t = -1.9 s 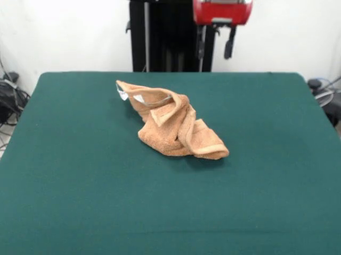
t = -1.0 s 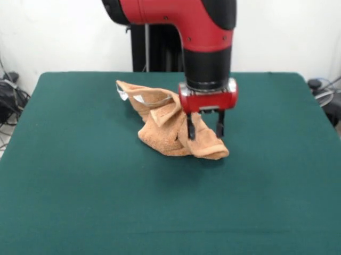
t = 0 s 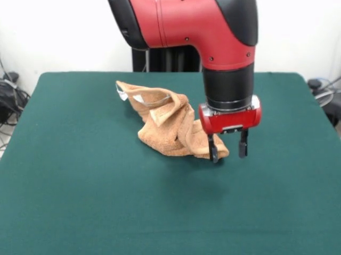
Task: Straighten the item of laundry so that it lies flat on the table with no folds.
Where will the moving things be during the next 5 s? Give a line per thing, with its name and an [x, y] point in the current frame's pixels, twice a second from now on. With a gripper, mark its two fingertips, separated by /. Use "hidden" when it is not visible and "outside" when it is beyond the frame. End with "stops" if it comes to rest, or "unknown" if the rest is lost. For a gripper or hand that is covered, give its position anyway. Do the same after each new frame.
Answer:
orange towel: [173, 123] [173, 123] [173, 123] [170, 123] [161, 123] [154, 123] stops
gripper: [242, 156]/[221, 160] [246, 152]/[226, 156] [257, 150]/[239, 154] [247, 151]/[230, 156] [228, 155]/[210, 158] [229, 151]/[211, 155] [231, 145]/[213, 149] [233, 113]/[215, 117] [233, 111]/[215, 114] [222, 120]/[203, 123] [185, 126]/[166, 129]

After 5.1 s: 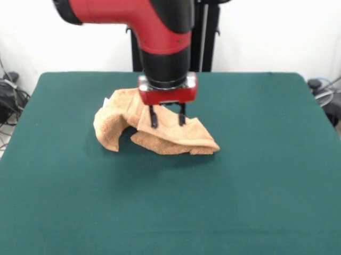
orange towel: [154, 123] [154, 123] [155, 124] [155, 124] [155, 124] [155, 123] [164, 108] [187, 86] [219, 73] [246, 49] [247, 55]
gripper: [177, 123]/[157, 125] [168, 128]/[148, 131] [174, 139]/[156, 142] [173, 140]/[159, 143] [168, 142]/[168, 142] [171, 135]/[171, 135] [209, 80]/[208, 80] [237, 51]/[237, 51] [262, 23]/[261, 24] outside [269, 2]/[268, 2]

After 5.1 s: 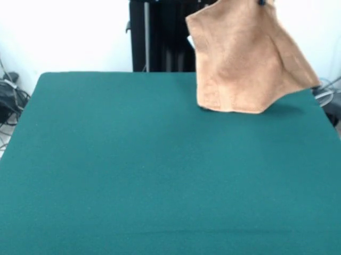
orange towel: [247, 57] [253, 40] [264, 36] [288, 70] [311, 73] [334, 80] [334, 112] [325, 162] [308, 203] [296, 201] [282, 195]
gripper: [269, 2]/[268, 2] outside outside outside outside outside outside outside outside outside [313, 111]/[313, 112]

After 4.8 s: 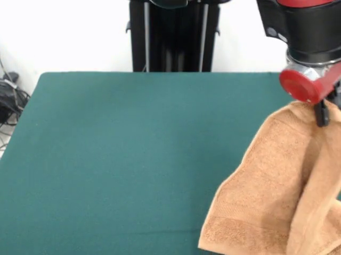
orange towel: [292, 197] [267, 192] [258, 182] [240, 166] [198, 145] [193, 154] [190, 159] [189, 160] stops
gripper: [334, 117]/[333, 118] [276, 106]/[276, 106] [259, 99]/[258, 100] [246, 80]/[245, 80] [185, 62]/[185, 62] [176, 81]/[176, 81] [177, 95]/[177, 96] [175, 98]/[175, 98] [152, 94]/[151, 94] [140, 98]/[140, 98] [146, 101]/[146, 101]

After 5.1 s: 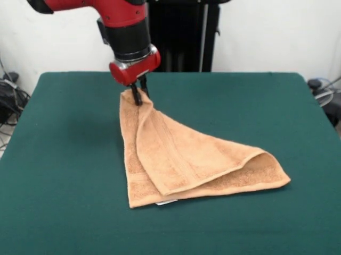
gripper: [146, 101]/[146, 101] [155, 90]/[148, 94] [159, 76]/[147, 84] [167, 69]/[154, 78] [227, 83]/[212, 92] [278, 124]/[262, 135] [259, 148]/[240, 159] [240, 126]/[221, 138] [231, 125]/[209, 136] [218, 112]/[196, 121] [205, 111]/[185, 121]

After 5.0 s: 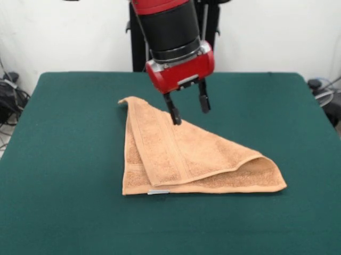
gripper: [204, 111]/[184, 121] [219, 107]/[200, 117] [220, 107]/[200, 117] [219, 106]/[199, 115] [218, 104]/[198, 114] [218, 104]/[198, 114] [215, 121]/[194, 131] [205, 126]/[183, 136] [202, 123]/[180, 134] [200, 120]/[178, 130] [197, 114]/[174, 124]

